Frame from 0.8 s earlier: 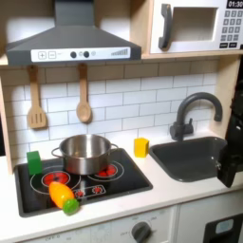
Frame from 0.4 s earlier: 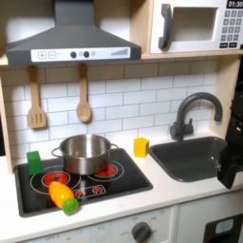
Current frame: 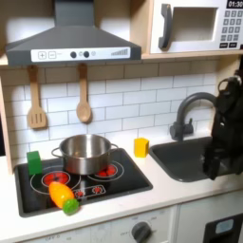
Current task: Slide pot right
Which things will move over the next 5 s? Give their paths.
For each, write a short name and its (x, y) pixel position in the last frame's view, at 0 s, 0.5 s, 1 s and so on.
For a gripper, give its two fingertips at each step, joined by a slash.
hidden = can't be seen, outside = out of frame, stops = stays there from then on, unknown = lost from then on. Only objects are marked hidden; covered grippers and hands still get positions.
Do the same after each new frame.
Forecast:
gripper: (211, 179)/(232, 174) (186, 163)/(205, 159) (165, 153)/(184, 150) (148, 148)/(167, 146) (129, 146)/(147, 143) (115, 141)/(133, 139) (100, 137)/(118, 134) (89, 141)/(107, 138) (84, 145)/(101, 142) (81, 150)/(98, 147) (81, 151)/(98, 149)

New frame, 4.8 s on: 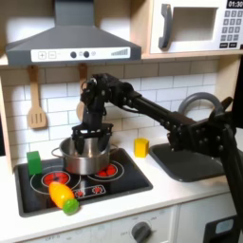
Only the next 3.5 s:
silver metal pot: (85, 154) (89, 154) (93, 154) (101, 155) (109, 156) (115, 156) (118, 157) (121, 157)
gripper: (81, 151)/(98, 148) (84, 154)/(101, 152) (89, 160)/(106, 157) (98, 160)/(115, 157) (107, 159)/(125, 157) (115, 160)/(133, 158) (120, 156)/(138, 154) (125, 143)/(144, 141)

